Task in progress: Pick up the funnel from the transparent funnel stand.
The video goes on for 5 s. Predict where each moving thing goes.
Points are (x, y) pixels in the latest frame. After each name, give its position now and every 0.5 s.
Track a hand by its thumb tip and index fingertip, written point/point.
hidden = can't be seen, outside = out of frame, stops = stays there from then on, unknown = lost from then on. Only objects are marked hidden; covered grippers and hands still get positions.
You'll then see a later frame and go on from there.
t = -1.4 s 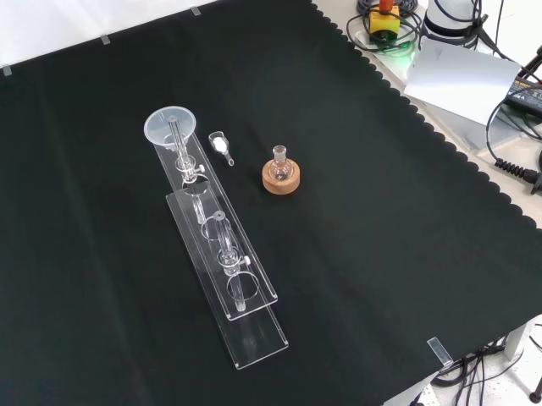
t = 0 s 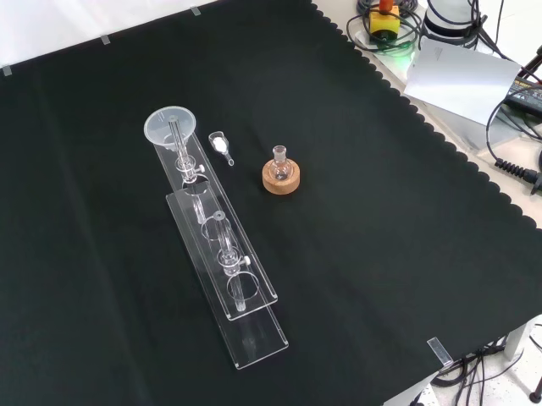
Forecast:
white five-fingered robot hand: outside outside outside (181, 52)/(115, 41) (189, 91)/(118, 89) (206, 109)/(128, 113) (213, 117)/(129, 121) (213, 124)/(129, 128) (214, 131)/(131, 135) (213, 134)/(130, 140) (207, 134)/(126, 142)

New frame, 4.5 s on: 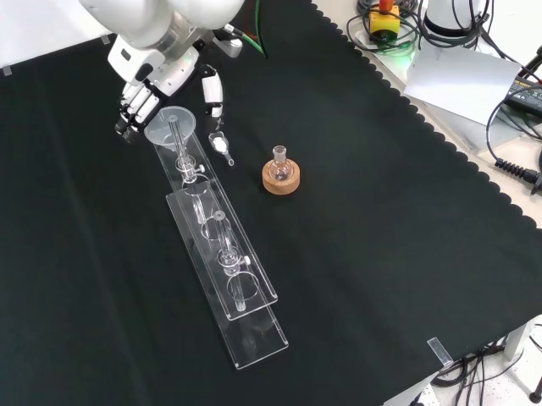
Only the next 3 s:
translucent plastic funnel: (172, 131) (172, 131) (172, 131) (174, 123) (177, 109) (186, 86) (195, 60)
white five-fingered robot hand: (213, 134)/(130, 140) (207, 134)/(126, 142) (209, 137)/(127, 146) (209, 131)/(132, 137) (208, 120)/(138, 118) (215, 99)/(147, 91) (224, 75)/(156, 62)

